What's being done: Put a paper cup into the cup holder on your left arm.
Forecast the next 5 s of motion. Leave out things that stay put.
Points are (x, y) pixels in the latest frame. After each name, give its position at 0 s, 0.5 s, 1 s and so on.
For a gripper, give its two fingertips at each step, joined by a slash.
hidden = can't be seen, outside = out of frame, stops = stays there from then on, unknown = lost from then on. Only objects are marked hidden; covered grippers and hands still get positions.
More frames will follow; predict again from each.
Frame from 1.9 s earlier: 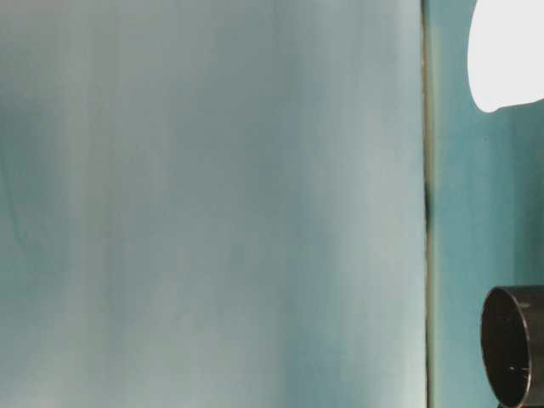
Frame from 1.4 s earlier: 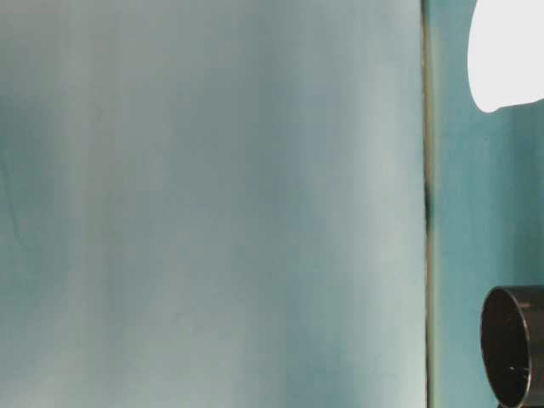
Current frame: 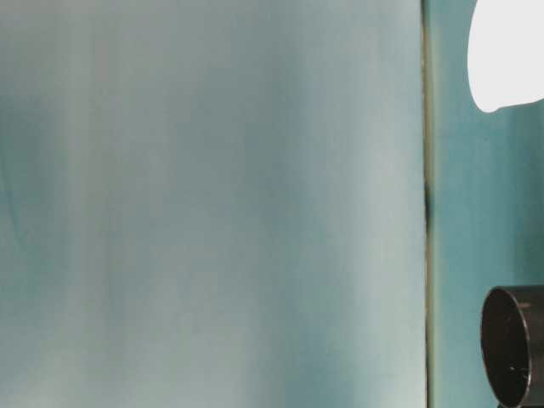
black mug-shaped cup holder: (537, 350) (537, 350) (537, 350) (537, 350) (537, 350) (537, 350) (538, 347) (539, 346) (537, 342) (507, 284) (495, 228)
left gripper: outside outside outside outside outside outside outside outside (527, 403)/(534, 406) (498, 349)/(505, 354) (486, 293)/(495, 299)

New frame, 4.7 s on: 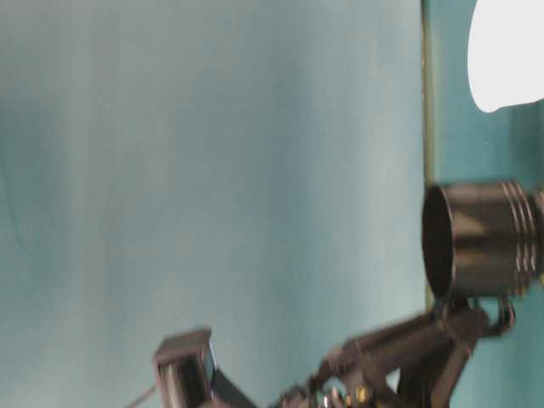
black mug-shaped cup holder: (486, 243) (502, 216) (516, 199) (526, 192) (533, 184) (537, 184) stops
left gripper: (476, 309)/(484, 316) (494, 281)/(503, 286) (510, 261)/(519, 267) (521, 253)/(530, 259) (529, 246)/(538, 251) (535, 246)/(542, 250) (527, 254)/(542, 261) (518, 259)/(542, 272) (515, 286)/(542, 303) (512, 333)/(542, 352) (498, 341)/(537, 360)
right gripper: outside outside outside outside outside outside outside outside outside (437, 33)/(432, 28) (472, 46)/(467, 41)

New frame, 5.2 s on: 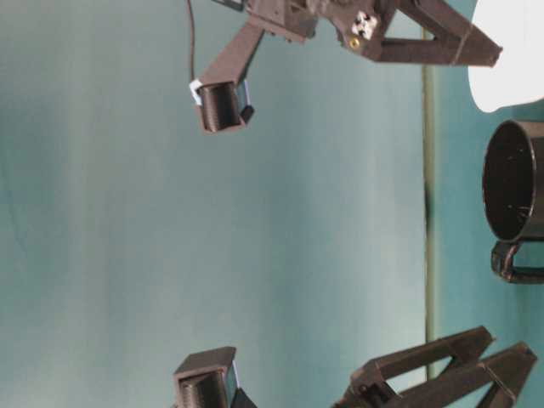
white paper cup: (525, 48) (525, 48) (525, 48) (526, 58) (525, 51) (451, 60) (348, 105) (340, 135) (373, 160) (444, 171) (464, 173)
left gripper: (489, 332)/(532, 351) (485, 329)/(529, 346) (485, 329)/(529, 346) (485, 329)/(529, 346) (485, 329)/(529, 346) (485, 329)/(529, 346) (485, 329)/(529, 346) (485, 329)/(528, 345) (485, 329)/(526, 344) (482, 328)/(522, 341) (481, 327)/(521, 340)
right gripper: (498, 56)/(492, 51) (539, 58)/(532, 54) (529, 62)/(524, 58) (520, 66)/(518, 64) (520, 60)/(518, 59) (432, 69)/(430, 68) (316, 112)/(313, 109) (309, 138)/(307, 134) (345, 159)/(342, 155) (421, 169)/(417, 167) (443, 172)/(439, 169)

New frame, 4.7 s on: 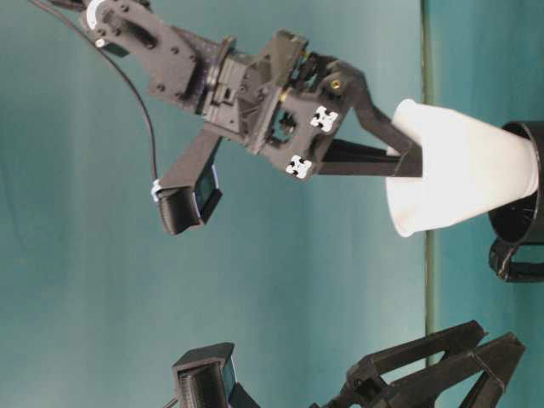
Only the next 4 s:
white paper cup: (456, 167) (471, 177) (485, 179) (494, 180) (498, 183) stops
right gripper: (435, 167)/(432, 164) (448, 177)/(444, 173) (464, 179)/(461, 176) (476, 181)/(472, 177) (483, 187)/(473, 174) (488, 197)/(469, 166) (490, 201)/(467, 162) (421, 197)/(414, 163) (372, 177)/(371, 147)

